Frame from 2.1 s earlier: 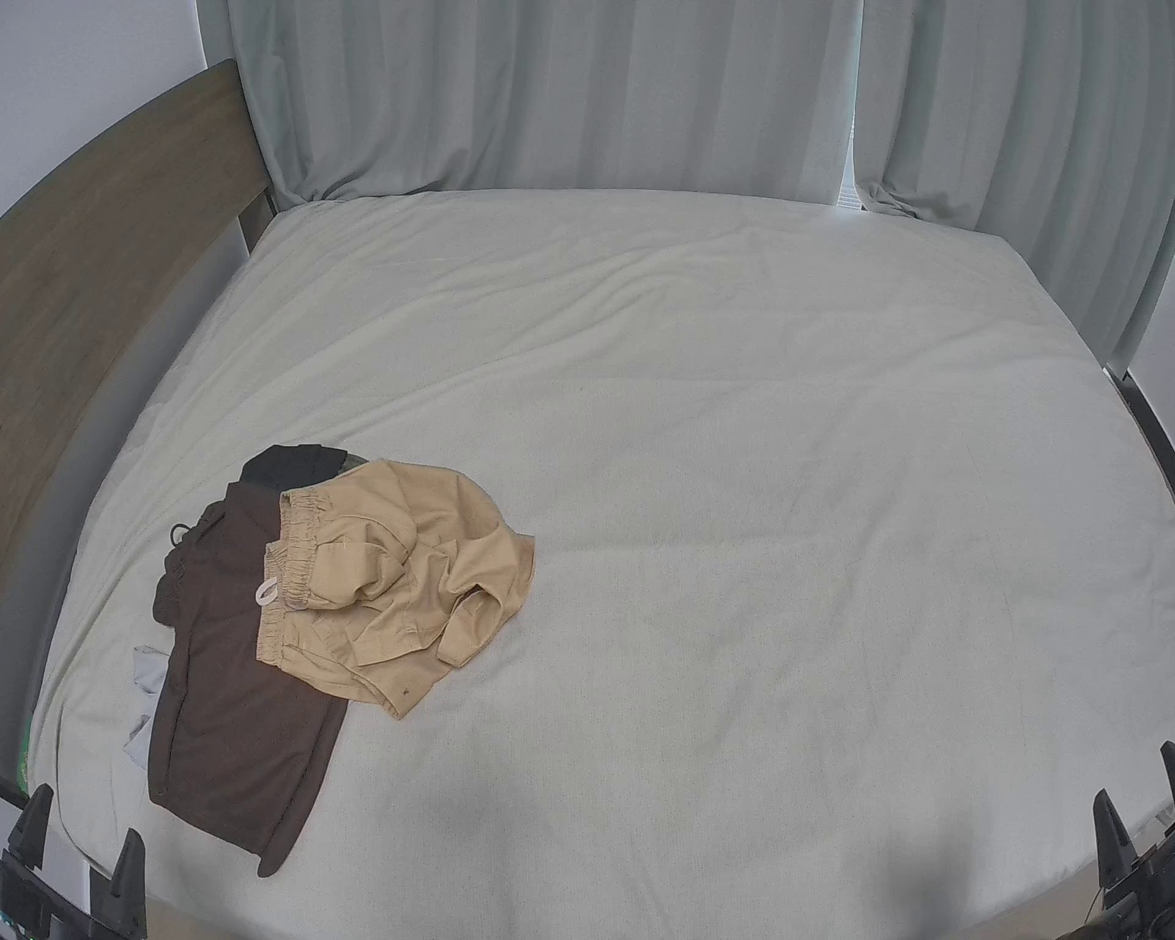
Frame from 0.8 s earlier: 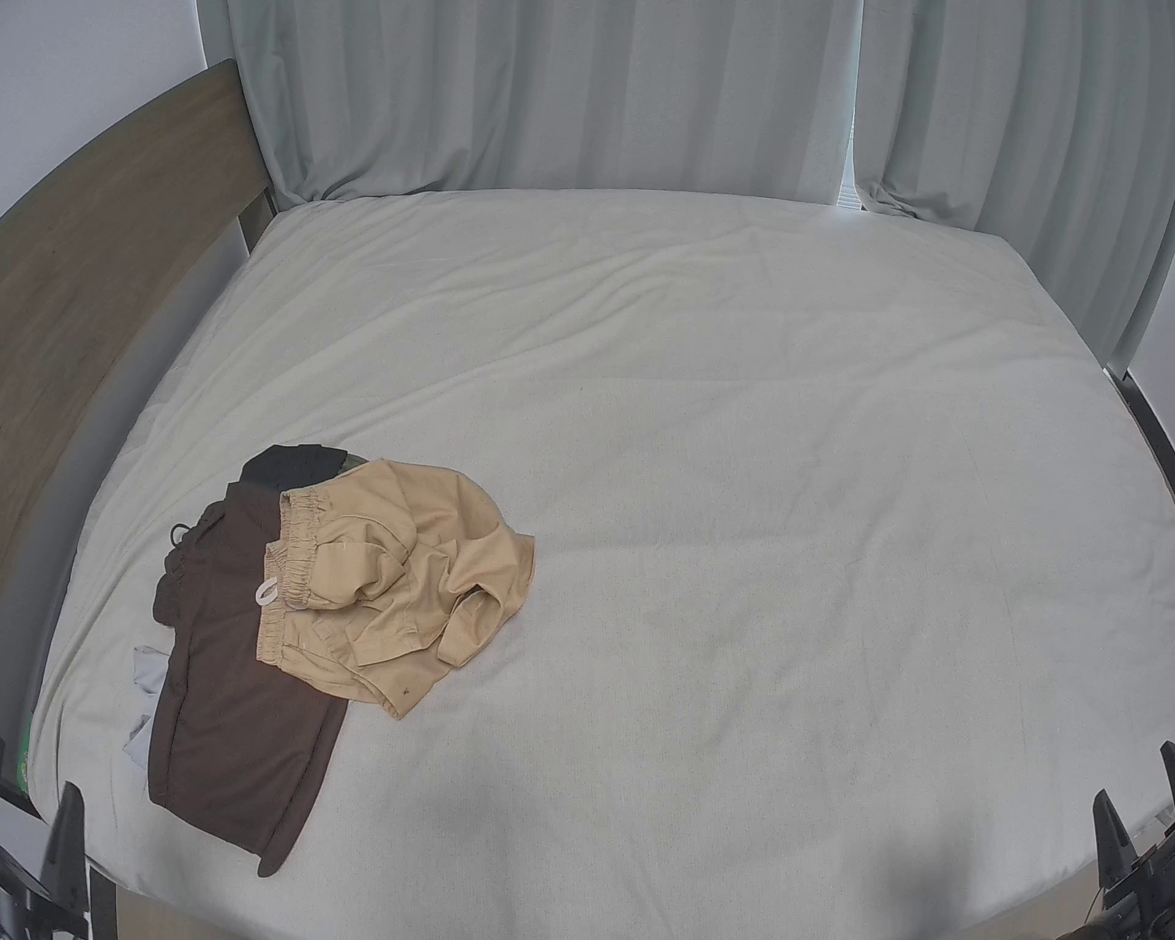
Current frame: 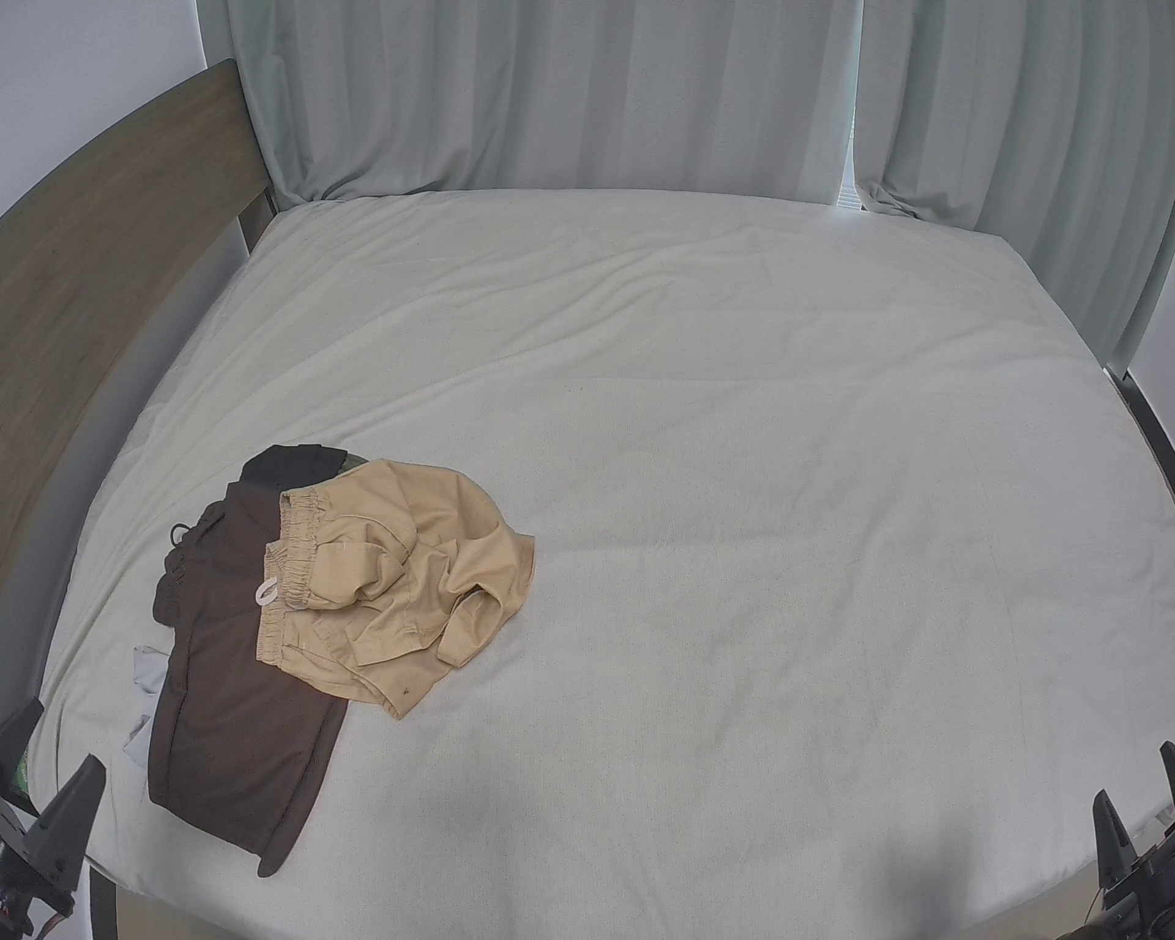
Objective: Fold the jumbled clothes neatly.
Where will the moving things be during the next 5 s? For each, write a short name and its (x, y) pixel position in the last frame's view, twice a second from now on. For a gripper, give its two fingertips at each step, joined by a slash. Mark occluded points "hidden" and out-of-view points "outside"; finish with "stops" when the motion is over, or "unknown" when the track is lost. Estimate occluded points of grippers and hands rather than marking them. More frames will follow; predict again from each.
robot's left gripper: (38, 697)/(93, 756) (72, 662)/(121, 712) (97, 615)/(144, 645) (139, 576)/(189, 590) (169, 546)/(219, 546) (188, 541)/(231, 533) (212, 534)/(257, 524) (231, 528)/(276, 512) (249, 524)/(293, 507) (272, 528)/(316, 512) (301, 539)/(346, 525)

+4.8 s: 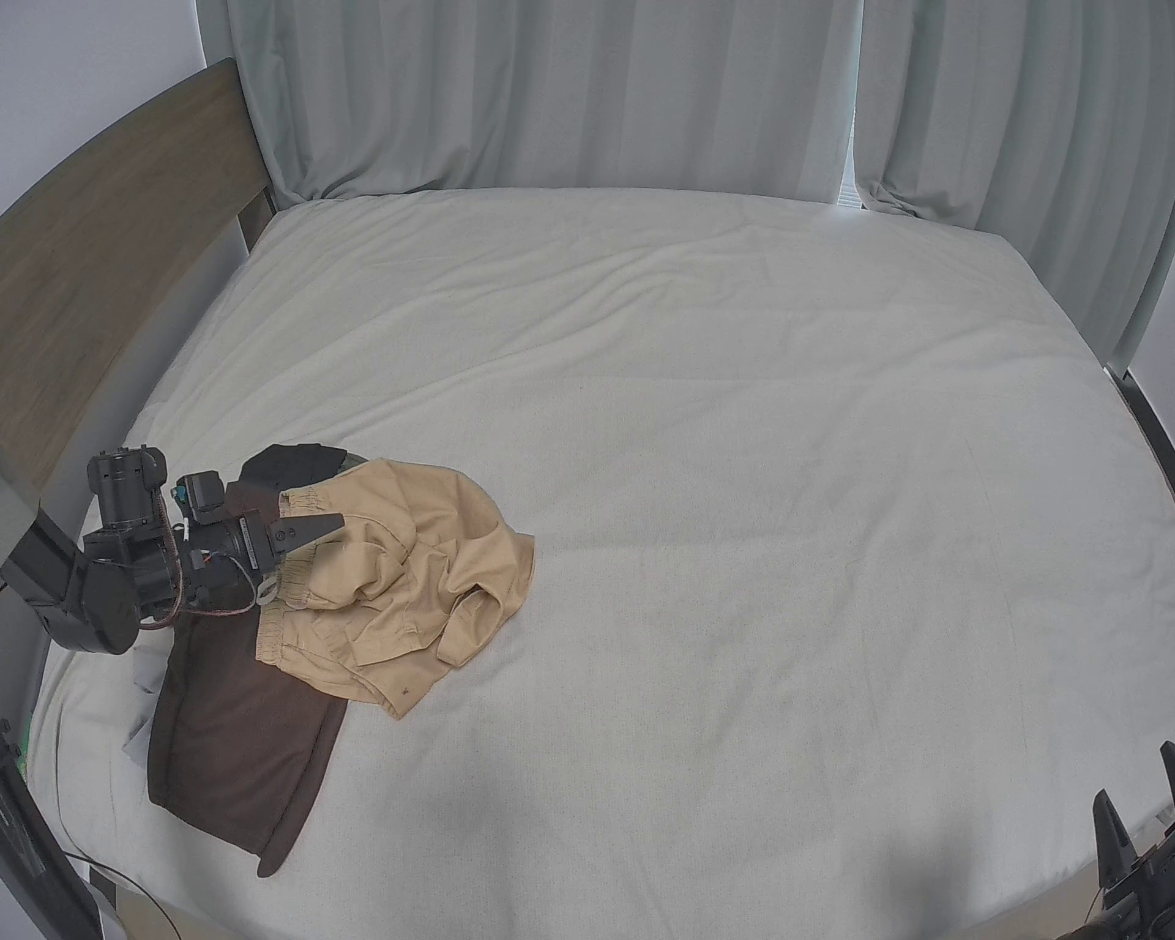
tan drawstring shorts: (393, 582) (393, 582) (393, 582) (393, 582) (394, 582) (397, 582) (402, 584) (405, 589) (409, 591) (415, 595) (420, 597)
robot's left gripper: (293, 534)/(338, 520) (315, 531)/(359, 514) (324, 520)/(368, 501) (331, 533)/(375, 514) (347, 530)/(360, 524) (342, 531)/(345, 530) (323, 541)/(326, 539) (313, 553)/(315, 551) (335, 563)/(337, 561) (350, 551)/(352, 548) (354, 538)/(355, 534)

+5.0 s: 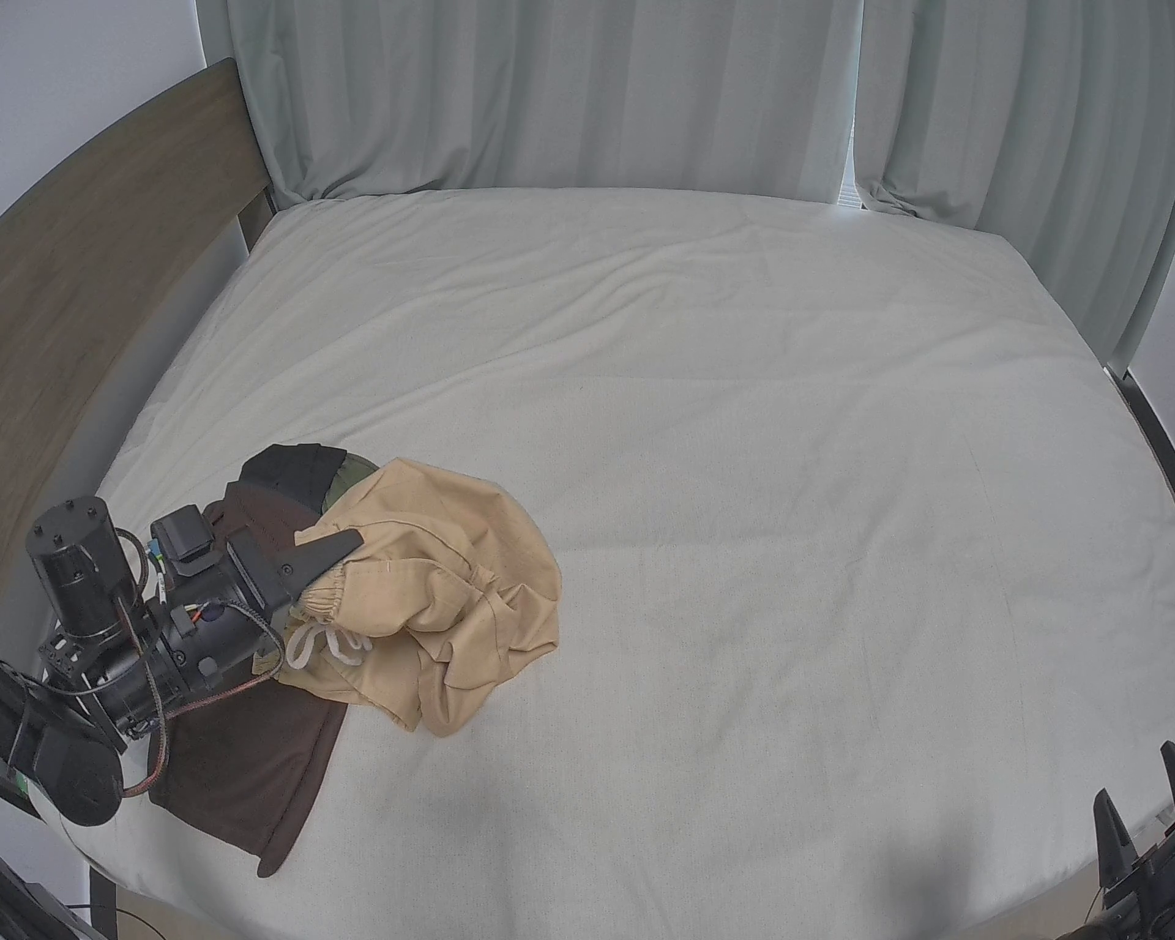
tan drawstring shorts: (420, 597) (427, 597) (434, 597) (442, 598) (481, 594) (550, 596) (626, 604) (699, 600) (764, 578) (743, 561) (688, 585)
robot's left gripper: (354, 538)/(355, 534) (377, 533)/(379, 529) (408, 492)/(409, 488) (439, 441)/(440, 435) (479, 385)/(480, 378) (558, 364)/(559, 356) (692, 324)/(694, 315) (829, 300)/(831, 291) (877, 235)/(879, 225) (822, 246)/(824, 236) (688, 310)/(689, 301)

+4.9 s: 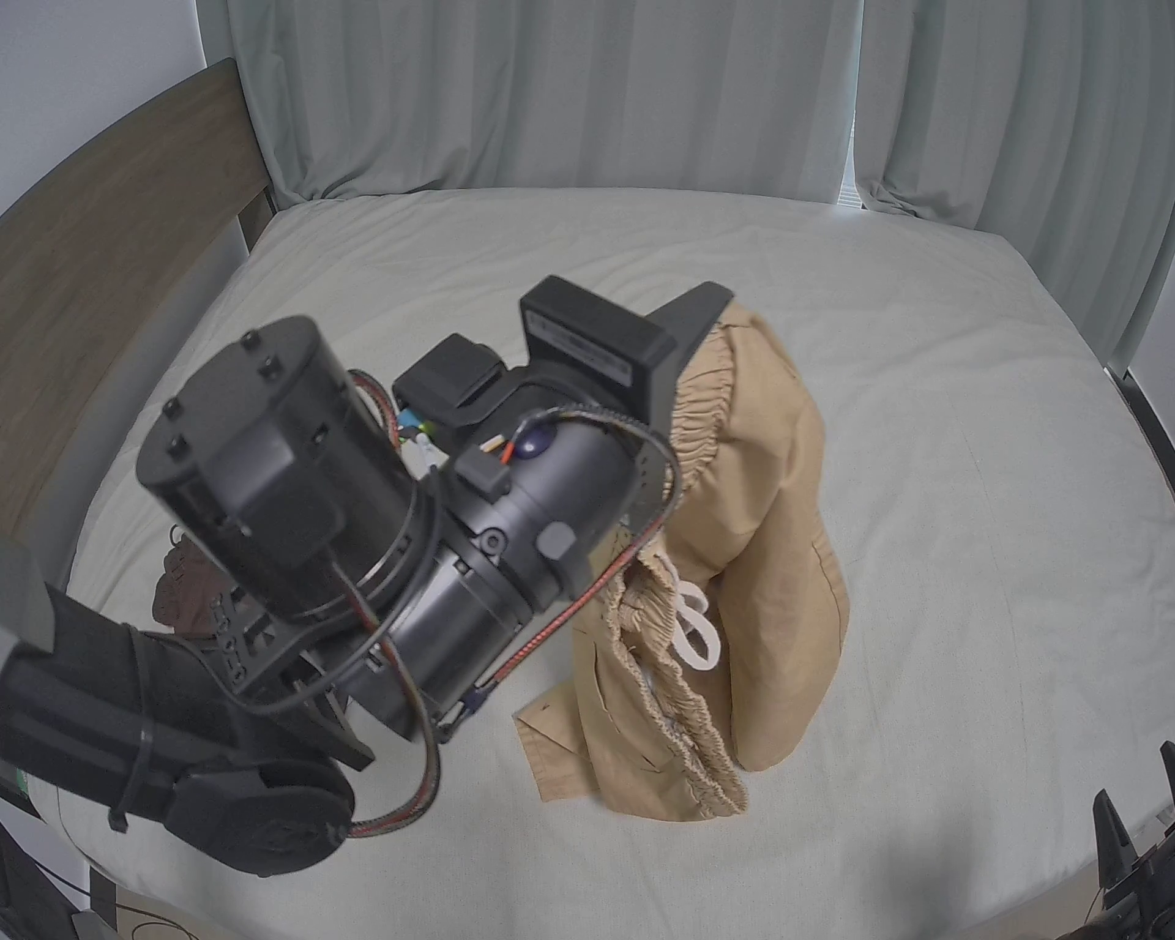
tan drawstring shorts: (696, 582) (656, 596) (616, 623) (590, 649) (580, 657) (574, 660) (572, 661) stops
robot's left gripper: (714, 302)/(715, 293) (609, 373)/(610, 367) (558, 424)/(560, 419) (509, 512)/(512, 509) (474, 549)/(478, 546) (446, 565)/(449, 563) (442, 563)/(445, 561) (441, 563)/(444, 561) (439, 560)/(442, 557) (435, 550)/(438, 548) (419, 536)/(422, 534)
robot's right gripper: (1106, 786)/(1167, 741) (1106, 786)/(1167, 741) (1106, 786)/(1167, 741) (1106, 786)/(1167, 741) (1106, 787)/(1167, 741) (1104, 788)/(1166, 743) (1105, 787)/(1167, 741) outside (1127, 607)/(1142, 605) (1019, 493)/(1040, 506) (938, 494)/(959, 523)

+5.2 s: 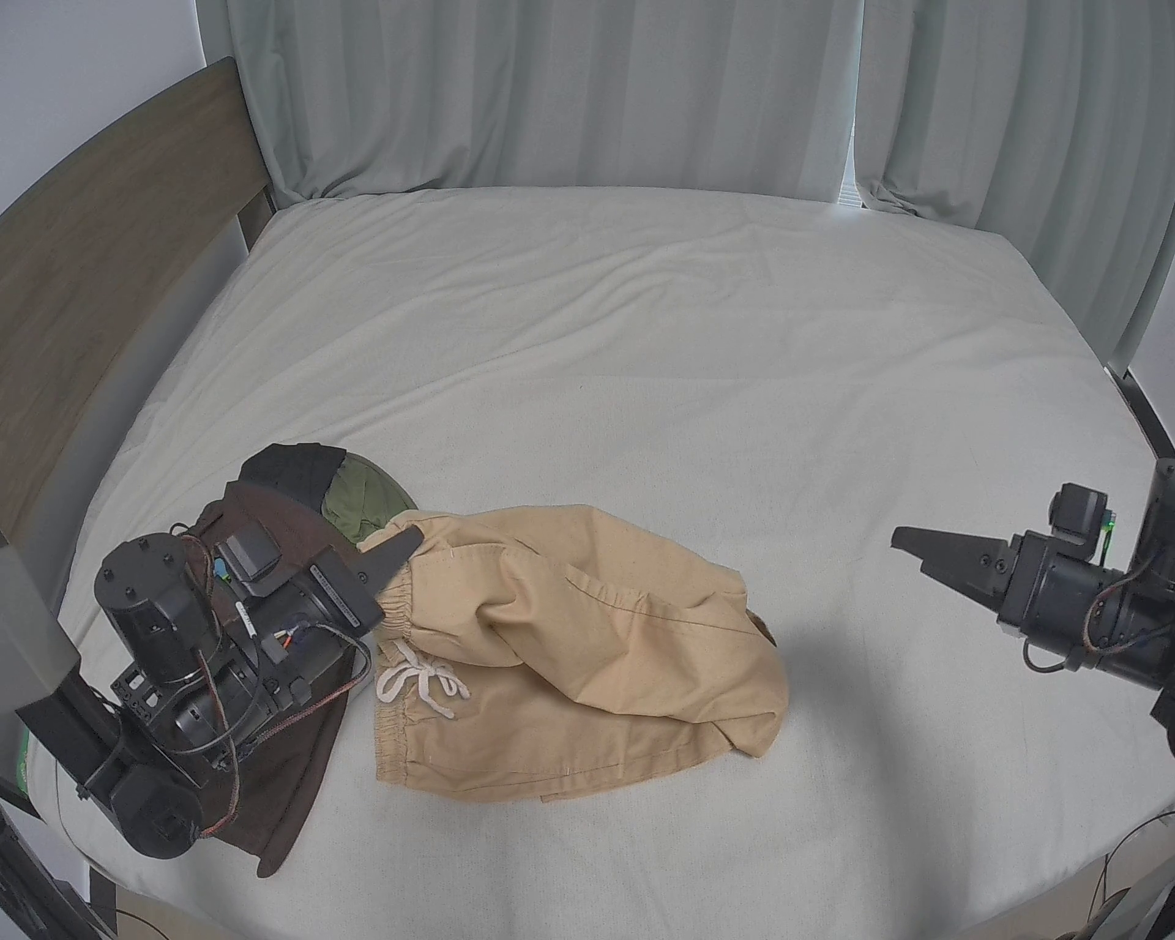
robot's left gripper: (412, 534)/(415, 531) (395, 529)/(398, 526) (393, 528)/(396, 525) (385, 525)/(388, 523) (385, 526)/(388, 524) (376, 519)/(379, 517) (378, 526)/(381, 524) (381, 530)/(384, 528) (382, 533)/(385, 531) stops
robot's right gripper: (896, 532)/(925, 560) (833, 573)/(868, 605) (797, 595)/(832, 631) (774, 629)/(807, 665) (760, 654)/(793, 692) (743, 655)/(771, 700) (759, 624)/(780, 673) (746, 604)/(767, 653) (730, 585)/(750, 632) (743, 560)/(757, 615) (740, 610)/(741, 613)

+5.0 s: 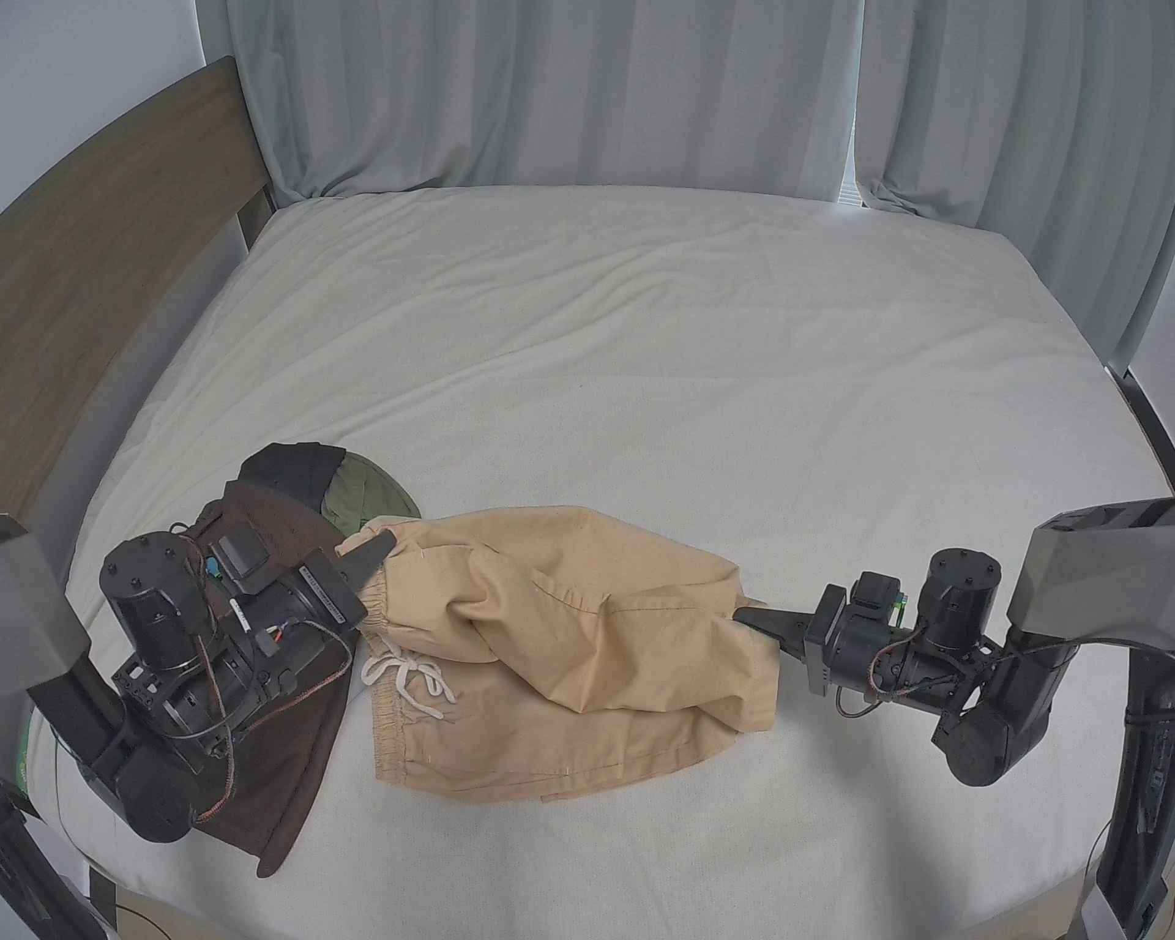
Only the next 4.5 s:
robot's left gripper: (387, 538)/(390, 536) (402, 548)/(406, 546) (404, 551)/(408, 549) (405, 551)/(408, 549) (407, 552)/(411, 551) (407, 550)/(411, 548) (407, 550)/(411, 548) (418, 532)/(421, 530) (418, 525)/(421, 526) (398, 496)/(401, 497)
robot's right gripper: (740, 610)/(741, 613) (784, 610)/(785, 612) (782, 663)/(783, 664) (765, 665)/(778, 699) (741, 689)/(760, 710) (728, 686)/(750, 706) (738, 691)/(739, 692) (766, 658)/(767, 659) (804, 608)/(805, 609) (826, 575)/(826, 575)

